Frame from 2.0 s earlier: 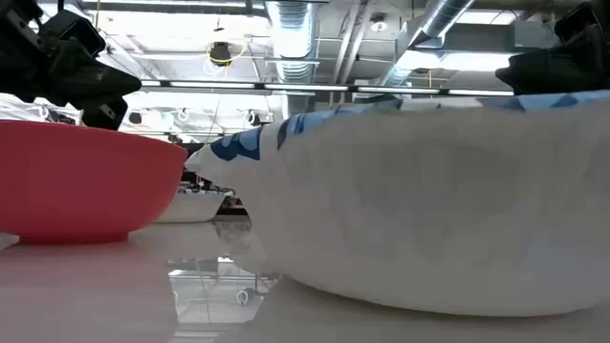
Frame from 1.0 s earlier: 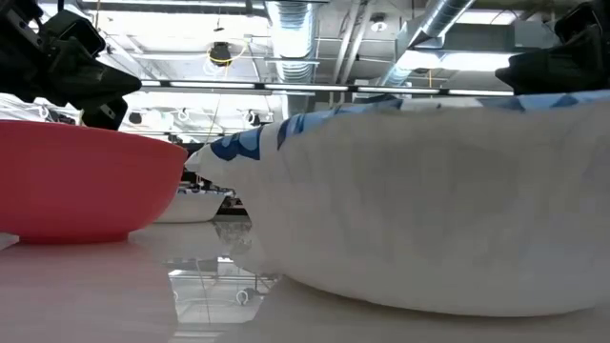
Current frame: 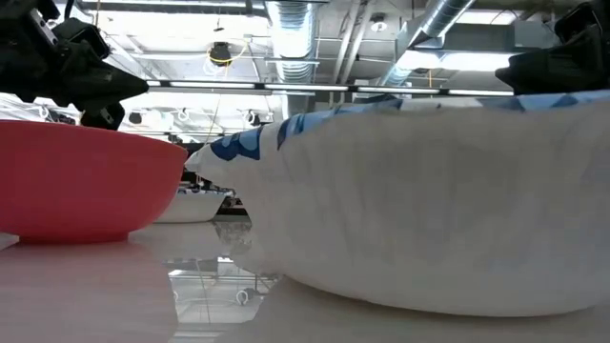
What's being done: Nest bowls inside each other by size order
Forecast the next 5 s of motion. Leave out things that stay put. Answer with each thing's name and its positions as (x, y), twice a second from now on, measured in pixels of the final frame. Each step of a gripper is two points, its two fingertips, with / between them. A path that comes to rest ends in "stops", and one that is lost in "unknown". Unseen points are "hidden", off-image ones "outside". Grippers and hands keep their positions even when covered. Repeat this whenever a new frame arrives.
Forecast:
robot's left gripper: (144, 87)/(144, 87) (152, 41)/(152, 38) outside outside outside outside outside (153, 0)/outside (151, 8)/outside (151, 8)/outside (148, 12)/(153, 2)
robot's right gripper: (482, 78)/(470, 87) (482, 78)/(470, 87) (481, 76)/(470, 85) (483, 60)/(476, 80) (474, 35)/(466, 54) (419, 23)/(419, 39) (396, 62)/(404, 74) (387, 82)/(402, 103) (354, 147)/(375, 160) (339, 191)/(361, 200) (349, 205)/(356, 207)

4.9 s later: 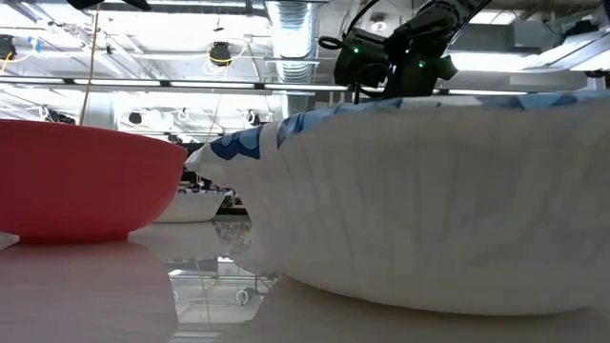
white paper bowl with blue patterned rim: hidden hidden hidden hidden (427, 84) (420, 92) (412, 102) (407, 118) (411, 138) (414, 159) (417, 171)
robot's left gripper: (148, 11)/(154, 0) (147, 15)/(152, 5) (147, 15)/(152, 5) (148, 16)/(154, 7) (148, 16)/(154, 7) (148, 16)/(154, 7) (148, 16)/(154, 7) (148, 16)/(154, 7) (148, 16)/(154, 7) (149, 16)/(154, 7) (160, 32)/(168, 21)
robot's right gripper: (346, 204)/(360, 209) (345, 175)/(346, 176) (388, 54)/(388, 55) (419, 83)/(419, 84) (436, 103)/(436, 104) (443, 108)/(443, 110) (429, 116)/(429, 118) (422, 139)/(422, 141) (442, 143)/(443, 151) (426, 126)/(435, 165) (382, 112)/(391, 145)

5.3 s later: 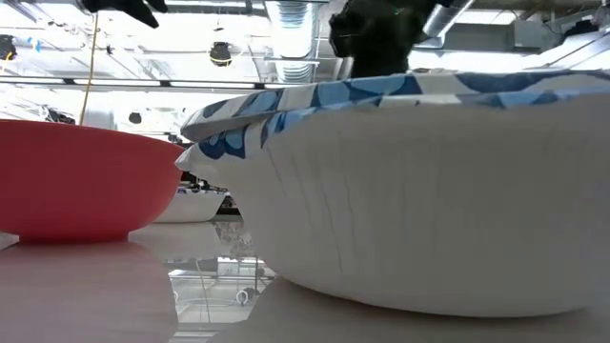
white paper bowl with blue patterned rim: hidden hidden hidden hidden hidden hidden hidden hidden (284, 92) (312, 67) (347, 34)
robot's left gripper: (156, 27)/(163, 15) (147, 31)/(155, 20) (144, 33)/(154, 21) (138, 36)/(148, 25) (138, 37)/(148, 26) (137, 37)/(148, 27) (137, 37)/(148, 27) (138, 37)/(148, 27) (138, 37)/(147, 27) (140, 36)/(149, 26) (143, 44)/(153, 35)
robot's right gripper: (332, 115)/(339, 129) (304, 113)/(308, 112) (300, 155)/(300, 150) (292, 187)/(289, 181) (295, 203)/(292, 194) (297, 202)/(296, 199) (299, 196)/(299, 196) (292, 141)/(292, 141) (299, 77)/(299, 77) (349, 12)/(349, 12) outside

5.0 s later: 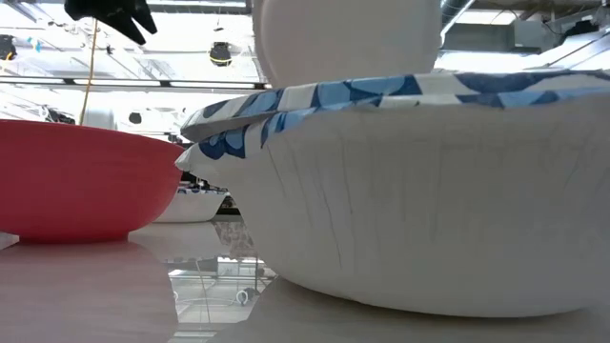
white paper bowl with blue patterned rim: (417, 171) (417, 171) (417, 171) (415, 171) (414, 170) (416, 171) (412, 173) (410, 177) stops
white paper bowl with blue patterned rim: (347, 34) (349, 29) (374, 29) (371, 39) (369, 50) (376, 53) (389, 62) (397, 71) (404, 125) (410, 148) (410, 148)
robot's left gripper: (143, 44)/(153, 35) (155, 39)/(165, 25) (166, 21)/(174, 3) (162, 10)/outside (163, 10)/outside (163, 11)/outside (163, 12)/outside (163, 12)/outside (162, 11)/outside (161, 46)/(164, 35) (160, 62)/(159, 55)
robot's right gripper: outside outside outside outside outside outside (508, 1)/outside (549, 2)/(506, 3) (587, 4)/(501, 25) outside outside

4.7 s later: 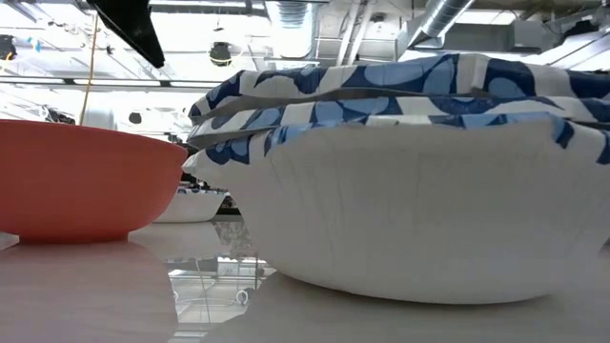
white paper bowl with blue patterned rim: (183, 205) (183, 205) (183, 205) (183, 205) (183, 205) (180, 204) (185, 189) (210, 125) (251, 33) (258, 4) (259, 3)
robot's left gripper: (160, 64)/(161, 60) (142, 66)/(137, 53) (112, 129)/(105, 129) (132, 150)/(122, 156) (146, 170)/(134, 177) (137, 191)/(130, 196) (146, 176)/(146, 176) (197, 92)/(197, 92) (204, 5)/(203, 5) outside outside
robot's right gripper: outside outside outside outside outside outside outside outside/(456, 13) outside/(413, 6) outside/(345, 22) outside/(324, 20)

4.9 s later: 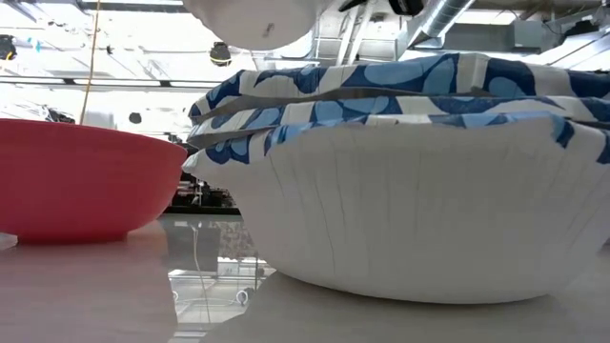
white paper bowl with blue patterned rim: (258, 3) (260, 3) (269, 5) (300, 11) (317, 15) hidden hidden hidden (446, 14) (444, 54) (455, 84)
robot's right gripper: outside/(326, 22) (285, 23)/(301, 46) (296, 43)/(297, 45) (321, 60)/(321, 60) (382, 7)/(382, 7) outside outside outside (424, 70)/(424, 70) (408, 125)/(409, 128) (416, 111)/(423, 134)

